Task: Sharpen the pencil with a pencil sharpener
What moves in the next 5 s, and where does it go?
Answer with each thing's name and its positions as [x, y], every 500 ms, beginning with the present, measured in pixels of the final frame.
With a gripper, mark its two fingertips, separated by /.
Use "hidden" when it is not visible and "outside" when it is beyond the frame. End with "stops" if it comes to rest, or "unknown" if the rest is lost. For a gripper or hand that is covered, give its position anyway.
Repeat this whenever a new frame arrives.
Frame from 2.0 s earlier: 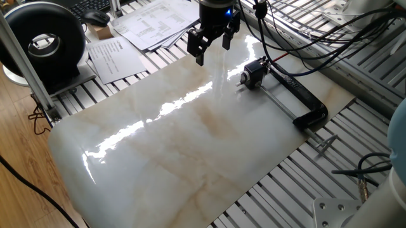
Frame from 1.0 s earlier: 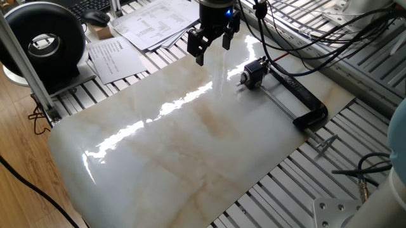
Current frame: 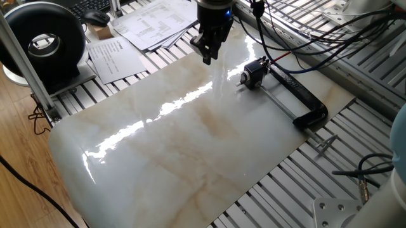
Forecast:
gripper: [207, 64]/[214, 58] [208, 61]/[214, 55] [208, 63]/[214, 57] [209, 68]/[216, 61] [204, 66]/[212, 59] [203, 67]/[211, 60] [204, 69]/[210, 62] [214, 69]/[218, 62] [222, 70]/[223, 60] [228, 68]/[222, 54] [229, 67]/[221, 54]

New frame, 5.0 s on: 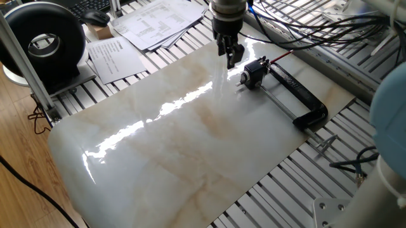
gripper: [231, 68]/[222, 56] [237, 73]/[229, 61] [237, 81]/[229, 69] [236, 83]/[228, 72] [235, 88]/[227, 76] [238, 88]/[229, 76] [242, 91]/[233, 79] [243, 92]/[233, 79] [244, 95]/[235, 82] [247, 101]/[237, 88] [250, 105]/[240, 91]

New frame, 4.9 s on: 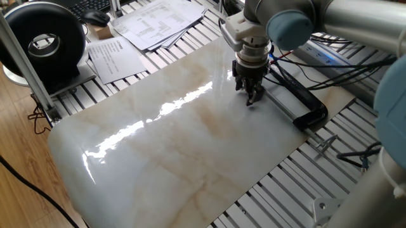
gripper: [249, 104]/[239, 91] [251, 105]/[242, 92] [247, 96]/[247, 96] [246, 85]/[246, 85] [242, 75]/[242, 75] [241, 76]/[228, 64] [235, 75]/[222, 64] [232, 75]/[219, 63] [231, 78]/[218, 67] [232, 73]/[227, 68] [229, 68]/[229, 68]

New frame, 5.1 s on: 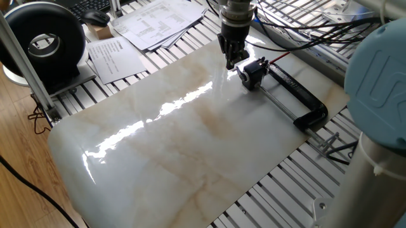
gripper: [230, 68]/[230, 68] [234, 70]/[233, 69] [230, 73]/[229, 73] [225, 78]/[225, 78] [226, 74]/[226, 73] [232, 75]/[232, 74] [232, 78]/[232, 78] [229, 85]/[229, 85] [231, 83]/[231, 83] [228, 76]/[228, 76] [230, 78]/[230, 77]

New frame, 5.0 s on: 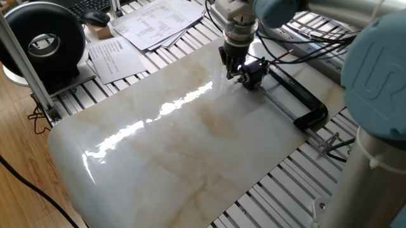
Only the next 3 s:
gripper: [230, 78]/[230, 77] [232, 84]/[232, 84] [237, 88]/[237, 88] [239, 88]/[239, 88] [244, 88]/[234, 76] [231, 74]/[230, 74] [223, 75]/[223, 75]

